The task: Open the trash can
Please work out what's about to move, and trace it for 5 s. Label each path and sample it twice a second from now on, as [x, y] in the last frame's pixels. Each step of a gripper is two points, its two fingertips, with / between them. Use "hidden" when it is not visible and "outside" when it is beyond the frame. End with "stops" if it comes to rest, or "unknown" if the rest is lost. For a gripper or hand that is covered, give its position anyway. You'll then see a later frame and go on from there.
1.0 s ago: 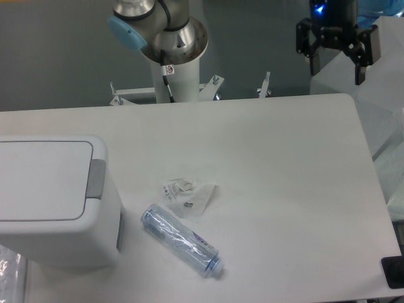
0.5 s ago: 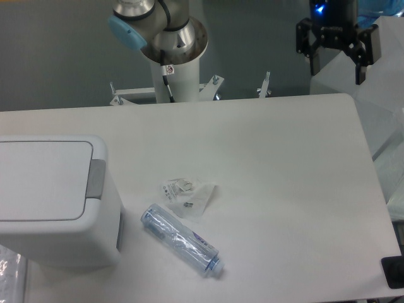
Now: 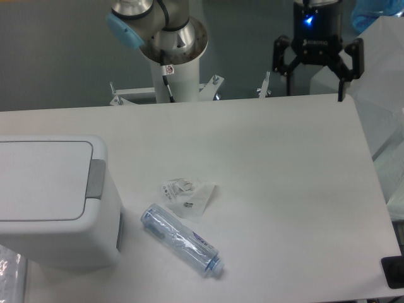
white trash can lid: [42, 181] [42, 181] [42, 181] [42, 181] [42, 181] [42, 181] [42, 181] [42, 181] [42, 181] [2, 119] hidden
gripper: [342, 98]/[294, 93] [320, 111]/[268, 108] [263, 145]/[213, 140] [215, 179]/[164, 177] [184, 184]/[133, 181] [161, 188]/[110, 183] [153, 189]/[103, 183] [149, 189]/[100, 183] [149, 190]/[100, 184] [150, 192]/[101, 186] [153, 191]/[101, 184]

